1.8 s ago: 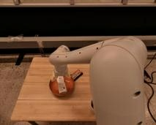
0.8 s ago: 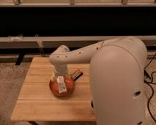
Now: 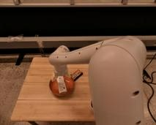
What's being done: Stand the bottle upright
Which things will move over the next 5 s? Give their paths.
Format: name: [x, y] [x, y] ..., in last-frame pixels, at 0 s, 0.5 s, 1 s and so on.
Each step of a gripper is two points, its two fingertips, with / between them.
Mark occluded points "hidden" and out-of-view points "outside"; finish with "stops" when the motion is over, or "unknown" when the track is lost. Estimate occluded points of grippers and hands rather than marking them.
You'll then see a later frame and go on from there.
clear plastic bottle with white label: [61, 83] [61, 83] [61, 83] [61, 83] [61, 83] [61, 83] [61, 83] [63, 81] [66, 79] [74, 71] [81, 65]
orange ceramic bowl: [62, 85] [62, 85] [62, 85] [62, 85] [62, 85] [62, 85] [62, 85] [62, 85] [62, 85] [67, 84] [73, 83]
orange and black snack bar: [76, 75] [76, 75] [76, 75] hidden hidden hidden hidden hidden [76, 75] [78, 73] [80, 70]
robot's right gripper: [53, 81]/[69, 77] [53, 82]/[69, 78] [54, 81]/[69, 77] [53, 81]/[68, 77] [54, 82]/[68, 76] [54, 83]/[68, 77] [54, 84]/[68, 78] [58, 83]/[64, 81] [64, 77]/[65, 77] [73, 70]/[74, 70] [80, 64]/[81, 64]

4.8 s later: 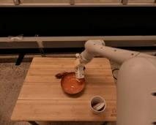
clear plastic bottle with white label: [79, 67] [83, 63] [87, 62] [89, 63] [93, 61] [95, 61] [95, 61] [97, 59] [99, 60] [101, 61] [101, 62]
robot's right gripper: [78, 66]/[79, 66] [83, 61]/[84, 60] [85, 61]/[86, 61] [88, 61]/[89, 61] [92, 60]/[92, 59] [94, 59]/[95, 59] [94, 59]/[95, 59] [95, 58]/[96, 57] [98, 57]/[99, 57] [101, 59]/[101, 59] [99, 60]/[101, 59]

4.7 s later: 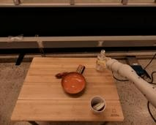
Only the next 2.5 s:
clear plastic bottle with white label: [101, 62] [101, 62] [100, 64] [101, 64] stops
robot's right gripper: [100, 59]/[101, 59] [98, 61]/[103, 59] [95, 65]/[105, 59] [95, 66]/[105, 60] [97, 67]/[107, 61] [101, 65]/[110, 59]

